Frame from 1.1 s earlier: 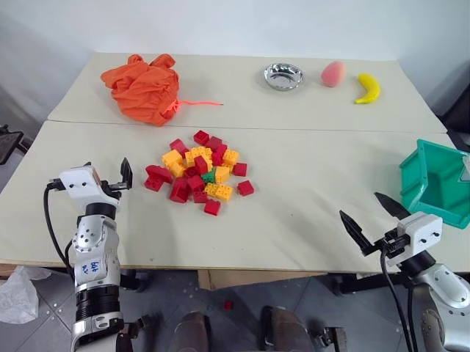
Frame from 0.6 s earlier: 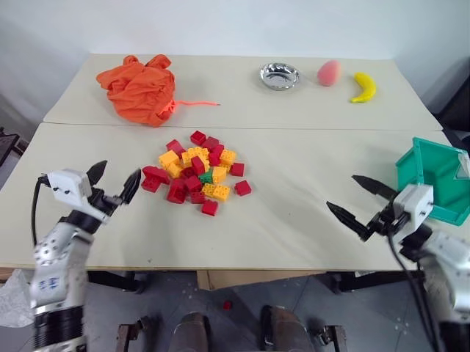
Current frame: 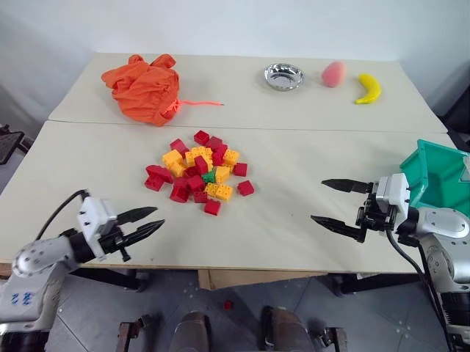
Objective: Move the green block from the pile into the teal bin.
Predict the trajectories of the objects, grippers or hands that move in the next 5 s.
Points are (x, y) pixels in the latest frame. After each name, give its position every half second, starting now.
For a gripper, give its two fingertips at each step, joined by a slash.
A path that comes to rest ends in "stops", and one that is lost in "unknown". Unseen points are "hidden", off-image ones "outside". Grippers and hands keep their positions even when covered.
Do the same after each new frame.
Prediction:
green block: (208, 177) hidden (208, 173) (209, 171) (209, 171) (209, 171) (209, 171) (215, 148) (307, 190) (315, 194) (317, 195)
long yellow block: (198, 155) (198, 155) (194, 144) (192, 140) stops
red block: (201, 164) (201, 164) hidden (215, 151) (215, 151) (215, 151) (215, 151) hidden (215, 151) stops
left gripper: (157, 208)/(164, 220) (228, 169)/(229, 172) (210, 164)/(211, 166) (195, 177)/(196, 181) (179, 168)/(190, 188) (190, 150)/(203, 174) (210, 155)/(216, 177) (217, 133)/(222, 154) (314, 178)/(314, 198) (282, 178)/(284, 205) (235, 174)/(237, 207)
right gripper: (321, 182)/(311, 216) (326, 180)/(311, 211) (322, 177)/(306, 209) (318, 177)/(302, 208) (314, 176)/(300, 207) (318, 179)/(302, 210) (322, 183)/(305, 213) (330, 183)/(310, 210) (388, 201)/(356, 224) (364, 198)/(337, 214) (333, 193)/(312, 201)

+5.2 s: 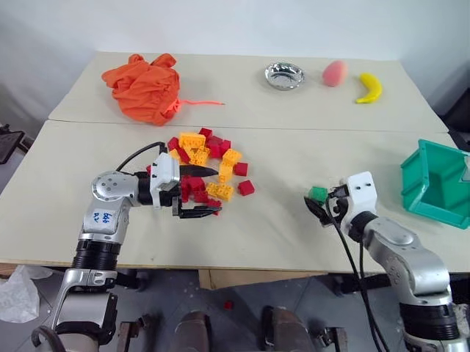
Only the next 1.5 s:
green block: (318, 195) (352, 183) hidden hidden
left gripper: (219, 173)/(222, 208) (241, 172)/(246, 209) (278, 165)/(287, 202) (297, 159)/(308, 197)
right gripper: (323, 191)/(304, 197) (353, 184)/(332, 182) (429, 167)/(413, 167) (467, 161)/(455, 166)

